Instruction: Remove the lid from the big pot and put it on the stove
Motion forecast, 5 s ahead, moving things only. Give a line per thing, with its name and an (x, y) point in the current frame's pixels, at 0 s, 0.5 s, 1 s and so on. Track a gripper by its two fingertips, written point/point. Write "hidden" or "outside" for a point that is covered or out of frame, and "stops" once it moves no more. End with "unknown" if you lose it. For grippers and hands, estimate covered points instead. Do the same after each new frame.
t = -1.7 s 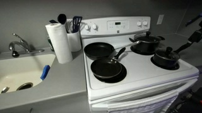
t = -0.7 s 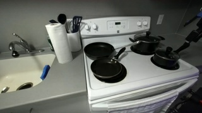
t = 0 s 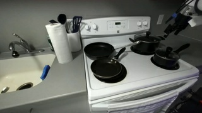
gripper: (175, 35)/(166, 37) (171, 31)/(162, 34) (167, 30)/(158, 33) (164, 30)/(154, 32) (160, 31)/(151, 31) (158, 32)/(150, 31) (157, 33)/(150, 32) (155, 35)/(147, 35) (152, 34)/(145, 35) (148, 34)/(141, 35) (153, 32)/(143, 32)

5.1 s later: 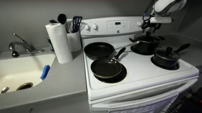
large glass lid with black knob: (147, 38) (147, 38) (147, 38) (147, 38) (147, 38) (146, 37) (143, 36) (139, 34) (136, 32) (134, 34) (137, 42)
big black two-handled pot: (147, 44) (147, 44) (147, 44) (147, 44) (147, 44) (145, 44) (144, 44) stops
gripper: (153, 32)/(143, 32) (151, 34)/(141, 33) (152, 35)/(142, 34) (149, 35)/(144, 34) (149, 35)/(145, 34) (149, 34)/(145, 34) (144, 32)/(140, 32) (140, 30)/(136, 30) (138, 28)/(134, 28) (133, 29)/(129, 28) (140, 36)/(135, 36)

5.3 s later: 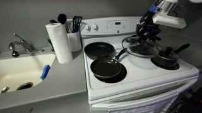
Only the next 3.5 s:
large glass lid with black knob: (140, 47) (140, 53) (140, 59) (140, 64) (142, 67) (141, 66) (139, 65) (139, 65)
gripper: (142, 41)/(137, 41) (143, 51)/(138, 49) (143, 55)/(138, 53) (142, 60)/(138, 59) (145, 63)/(140, 62) (141, 61)/(137, 61) (140, 61)/(135, 60) (142, 60)/(134, 59)

